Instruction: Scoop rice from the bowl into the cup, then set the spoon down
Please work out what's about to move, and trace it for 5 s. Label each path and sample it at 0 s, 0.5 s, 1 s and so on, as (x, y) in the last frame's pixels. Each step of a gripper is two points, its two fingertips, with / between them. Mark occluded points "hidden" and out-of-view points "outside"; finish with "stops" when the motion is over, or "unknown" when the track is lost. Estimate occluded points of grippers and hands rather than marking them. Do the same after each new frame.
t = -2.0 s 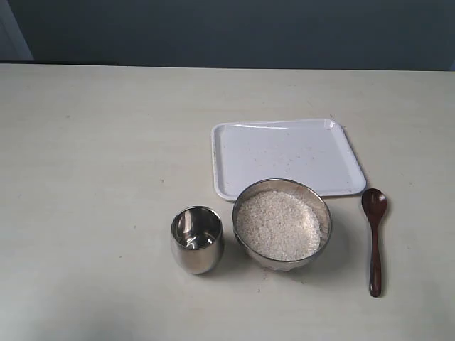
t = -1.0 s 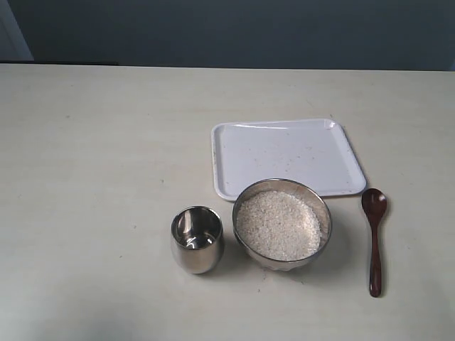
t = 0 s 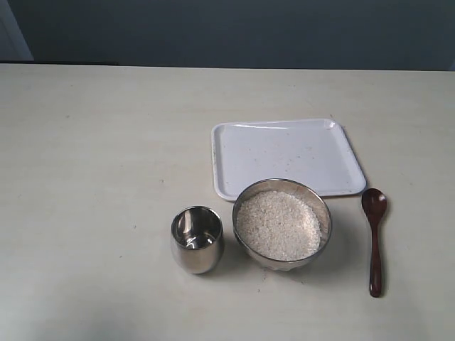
dark red wooden spoon: (375, 234) (375, 234) (375, 234) (375, 234) (375, 234) (377, 229) (387, 200) (386, 170) (361, 150) (336, 172) (328, 190)
robot's right gripper: outside (436, 146)/(439, 146) (364, 174)/(401, 177) (354, 205)/(390, 209) (348, 261)/(386, 264) (355, 276)/(384, 282) (370, 281)/(383, 283) (436, 210)/(449, 205) (411, 166)/(414, 151) (380, 164)/(378, 149) (384, 194)/(380, 179)

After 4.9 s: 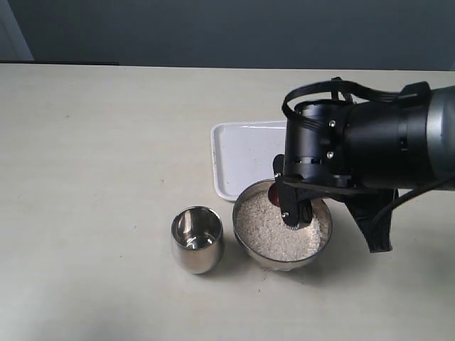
dark red wooden spoon: (327, 191) (331, 185) hidden hidden hidden hidden hidden (311, 210) (306, 225) (303, 225) (313, 214)
robot's right gripper: (380, 192)/(376, 177) (383, 186)/(378, 172) (378, 184)/(372, 170) (365, 191)/(359, 177) (363, 198)/(356, 184) (345, 205)/(340, 192) (346, 221)/(341, 207) (362, 224)/(360, 209) (356, 246)/(356, 231) (354, 249)/(354, 233) (362, 243)/(364, 229)

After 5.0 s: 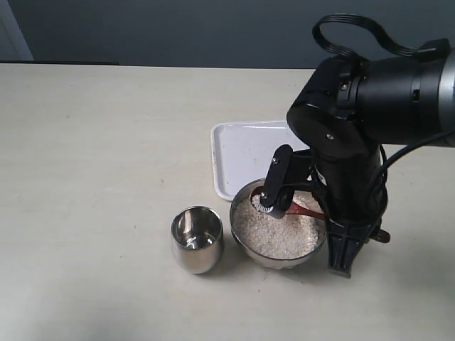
dark red wooden spoon: (313, 214) (311, 217) (294, 208) (277, 199) (262, 212) (252, 219) (252, 215) (249, 208) (242, 200) hidden hidden
robot's right gripper: (362, 243)/(364, 229) (359, 248)/(362, 233) (352, 252)/(356, 238) (321, 235)/(326, 221) (302, 257)/(307, 243) (302, 253)/(303, 237) (303, 229)/(302, 214) (303, 223)/(302, 207) (292, 207)/(289, 192) (285, 207)/(282, 191) (282, 202)/(279, 187)

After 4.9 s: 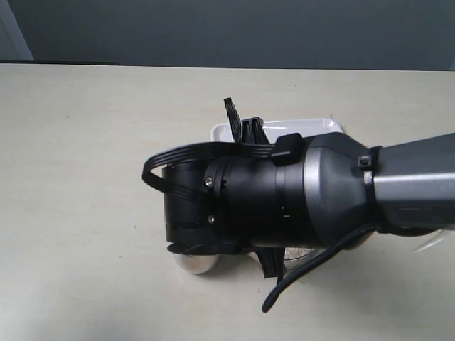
dark red wooden spoon: hidden hidden (238, 188) (240, 183) (238, 193) (257, 151) (277, 109) (297, 86) (298, 95) (287, 118) (280, 132)
robot's right gripper: (282, 203)/(279, 187) (290, 202)/(288, 186) (283, 200)/(281, 184) (288, 199)/(286, 184) (290, 195)/(287, 180) (296, 190)/(293, 174) (300, 154)/(306, 140) (316, 106)/(325, 98) (302, 137)/(311, 131) (297, 157)/(305, 151) (297, 162)/(304, 157)

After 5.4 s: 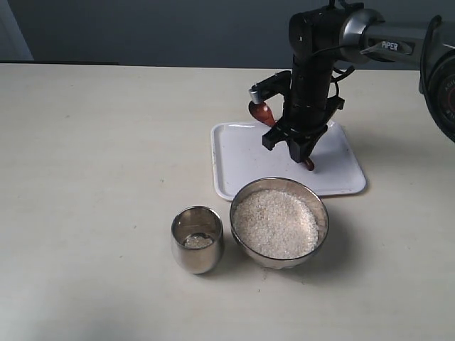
dark red wooden spoon: (279, 134) (279, 127) (284, 144) (288, 150) stops
robot's right gripper: (295, 162)/(303, 157) (295, 158)/(303, 153) (304, 172)/(312, 165) (307, 170)/(316, 162) (306, 98)/(306, 98) (360, 34)/(360, 34) (368, 100)/(368, 100) (377, 99)/(377, 99) (442, 46)/(442, 46) outside outside

